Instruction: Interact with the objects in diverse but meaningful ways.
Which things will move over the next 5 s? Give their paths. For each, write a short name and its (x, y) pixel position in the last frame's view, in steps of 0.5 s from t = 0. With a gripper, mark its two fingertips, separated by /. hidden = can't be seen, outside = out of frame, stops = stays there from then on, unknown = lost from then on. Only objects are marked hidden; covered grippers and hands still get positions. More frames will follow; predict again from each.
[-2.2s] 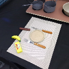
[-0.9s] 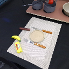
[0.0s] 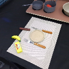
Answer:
gripper: outside outside outside (45, 6)/(53, 2) (41, 12)/(50, 9) (36, 17)/(46, 14) (33, 17)/(43, 14) (29, 15)/(38, 13) (26, 15)/(35, 14) (25, 15)/(34, 14) (25, 16)/(33, 13)

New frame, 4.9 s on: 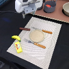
gripper: (25, 16)/(33, 13) (25, 18)/(31, 13) (25, 20)/(29, 14) (23, 22)/(27, 17) (23, 26)/(27, 19) (23, 29)/(27, 22) (23, 31)/(26, 25) (22, 32)/(26, 26) (23, 31)/(25, 27) (23, 30)/(24, 29) (23, 29)/(24, 28)

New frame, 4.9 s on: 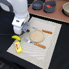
brown toy sausage: (24, 30) (24, 24) (26, 17) (28, 10) (31, 3) (33, 0) (34, 0) hidden hidden hidden hidden
gripper: (23, 30)/(24, 29) (22, 25)/(23, 23) (23, 18)/(24, 17) (27, 10)/(28, 9) (31, 3)/(31, 2) (32, 0)/outside outside outside outside outside outside

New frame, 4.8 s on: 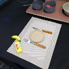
brown toy sausage: hidden hidden hidden (39, 1) (38, 3) (37, 5) stops
gripper: outside outside outside outside (38, 0)/outside (38, 2)/outside outside outside (35, 4)/outside (31, 11)/(35, 6) (26, 19)/(30, 13)

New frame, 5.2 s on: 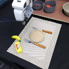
yellow toy banana: (16, 38) (16, 38) (16, 38) (16, 38) (16, 38) (16, 38) (16, 38) (17, 37) (17, 37) (18, 34) (19, 30)
gripper: (24, 22)/(28, 16) (20, 28)/(24, 21) (20, 32)/(24, 24) (17, 35)/(22, 28) (15, 38)/(20, 31) (15, 39)/(20, 32) (15, 40)/(20, 32) (16, 38)/(19, 34) (17, 37)/(18, 35) (17, 36)/(18, 34) (19, 29)/(20, 27)

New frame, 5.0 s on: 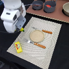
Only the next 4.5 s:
yellow toy banana: (19, 30) (23, 21) (28, 10) (33, 2) (36, 0) hidden hidden hidden hidden hidden
gripper: (19, 29)/(20, 27) (23, 20)/(24, 18) (28, 9)/(29, 7) outside outside outside outside outside outside outside

